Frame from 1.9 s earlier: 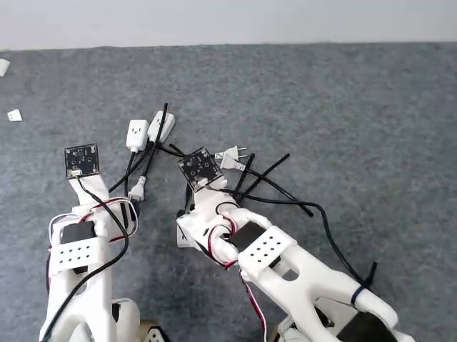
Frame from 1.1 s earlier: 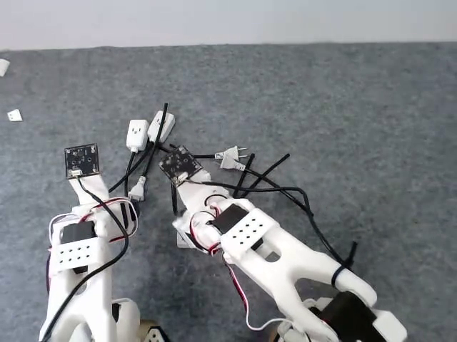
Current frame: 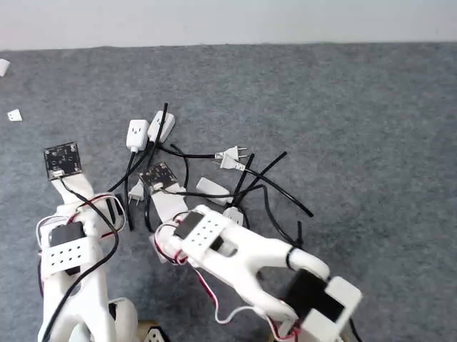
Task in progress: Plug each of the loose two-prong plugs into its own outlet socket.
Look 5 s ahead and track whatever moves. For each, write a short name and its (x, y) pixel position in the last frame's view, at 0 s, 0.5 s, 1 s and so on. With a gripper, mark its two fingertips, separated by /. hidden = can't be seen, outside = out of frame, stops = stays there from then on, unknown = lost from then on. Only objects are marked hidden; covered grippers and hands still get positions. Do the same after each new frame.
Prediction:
white outlet socket with black cord: (183, 207) (203, 191) (257, 175) (407, 162) hidden hidden hidden hidden (456, 268) stops
white outlet socket with black cord: (228, 212) (228, 212) (228, 212) (228, 212) (228, 212) (228, 212) (228, 212) (230, 207) (232, 201) (233, 198) (229, 200)
left gripper: (109, 208)/(122, 204) (109, 208)/(122, 204) (109, 208)/(122, 204) (111, 208)/(124, 204) (120, 207)/(135, 205) (140, 204)/(156, 204) (161, 197)/(177, 199) (186, 184)/(204, 183) (212, 174)/(232, 167) (219, 176)/(242, 165) (216, 181)/(235, 171)
right gripper: (169, 248)/(150, 229) (197, 219)/(197, 204) (254, 196)/(269, 185) (391, 191)/(410, 191) outside outside outside outside (373, 251)/(386, 255) stops

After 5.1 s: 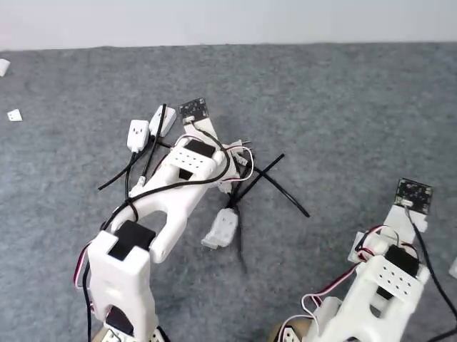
white outlet socket with black cord: (228, 201) (190, 194) (157, 214) (143, 228) (152, 229) (155, 231) (160, 236) (164, 240) stops
left gripper: (216, 182)/(233, 172) (183, 171)/(201, 170) (154, 195)/(174, 197) (145, 210)/(172, 218) (150, 211)/(186, 222) (147, 210)/(177, 220) (160, 216)/(186, 225) (167, 219)/(190, 228) (155, 214)/(176, 226) (162, 223)/(186, 243) (167, 225)/(186, 248)
right gripper: (371, 252)/(384, 256) (368, 251)/(381, 255) (367, 250)/(380, 254) (366, 250)/(379, 254) stops

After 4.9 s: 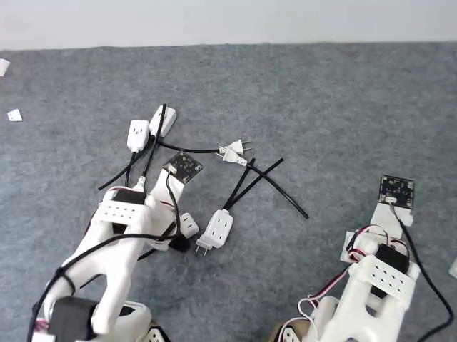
white outlet socket with black cord: (164, 240) (166, 240) (174, 232) (174, 235) (176, 236) stops
white two-prong plug with black cord: (259, 176) (259, 176) (259, 176) (259, 176) (259, 176) (259, 176) (259, 176) (259, 176) (259, 176) (262, 176) (281, 178)
left gripper: (166, 225)/(187, 249) (171, 222)/(183, 241) (164, 209)/(186, 211) (165, 213)/(186, 214) (153, 212)/(181, 210) (142, 210)/(176, 206) (127, 208)/(158, 200) (111, 207)/(131, 194) (107, 203)/(127, 187) stops
right gripper: (363, 249)/(376, 253) (363, 249)/(376, 253) (363, 249)/(376, 253) (363, 249)/(376, 253) (357, 246)/(371, 249) (352, 242)/(366, 245) (323, 216)/(338, 214) (278, 174)/(294, 165) (272, 182)/(284, 172) (276, 185)/(283, 180) (298, 187)/(304, 183)

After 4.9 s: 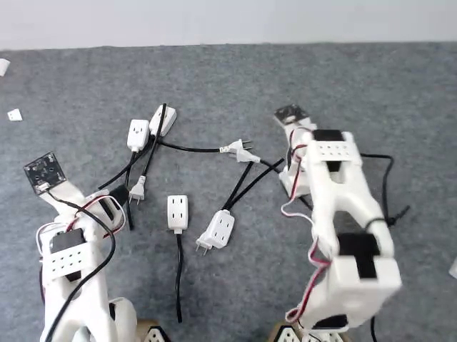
white two-prong plug with black cord: (272, 174) (316, 193) (329, 203) (324, 204) (325, 202) (325, 202) (325, 202) (325, 202) (325, 202) (321, 197) (320, 197)
right gripper: (291, 185)/(298, 181) (324, 192)/(331, 190) (332, 190)/(340, 190) (327, 182)/(335, 182) (326, 174)/(336, 174) (321, 225)/(338, 225) (316, 247)/(336, 241) (325, 234)/(343, 232) (330, 225)/(346, 226) (322, 228)/(337, 227) (318, 227)/(333, 225)

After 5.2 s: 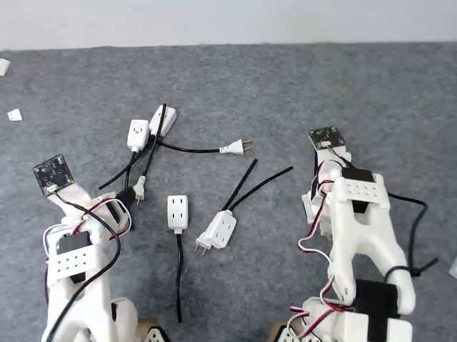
white two-prong plug with black cord: (320, 199) (320, 199) (321, 199) (321, 199) (321, 199) (320, 199) (320, 199) (320, 199) (320, 199) (317, 188) (314, 174)
left gripper: (114, 204)/(134, 189) (114, 204)/(134, 189) (114, 204)/(134, 189) (114, 204)/(134, 189) (114, 204)/(134, 189) (114, 204)/(134, 189) (114, 204)/(134, 189) (114, 204)/(134, 189) (114, 204)/(134, 189) (115, 208)/(137, 195) (118, 212)/(140, 203)
right gripper: (316, 225)/(332, 224) (321, 225)/(337, 224) (323, 224)/(338, 222) (321, 221)/(337, 220) (319, 224)/(335, 222) (316, 226)/(333, 224) (315, 226)/(330, 225) (315, 225)/(328, 223) (315, 224)/(328, 223) (314, 220)/(326, 218) (311, 214)/(324, 212)

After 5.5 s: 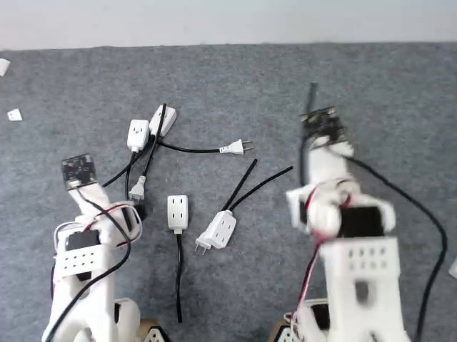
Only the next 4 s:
white two-prong plug with black cord: (311, 160) (267, 178) (223, 196) (199, 204) (207, 213) (216, 204) (211, 190) (201, 175) (191, 161)
left gripper: (120, 217)/(144, 211) (130, 219)/(152, 224) (140, 222)/(161, 236) (147, 231)/(166, 252) (153, 242)/(169, 266) (145, 237)/(165, 257) (128, 224)/(149, 234) (109, 209)/(131, 210) (90, 195)/(112, 186)
right gripper: (308, 208)/(321, 205) (272, 223)/(284, 218) (236, 238)/(246, 231) (213, 245)/(223, 236) (211, 243)/(221, 234) (209, 231)/(219, 222) (199, 218)/(209, 211) (187, 205)/(198, 199) (175, 192)/(186, 188)

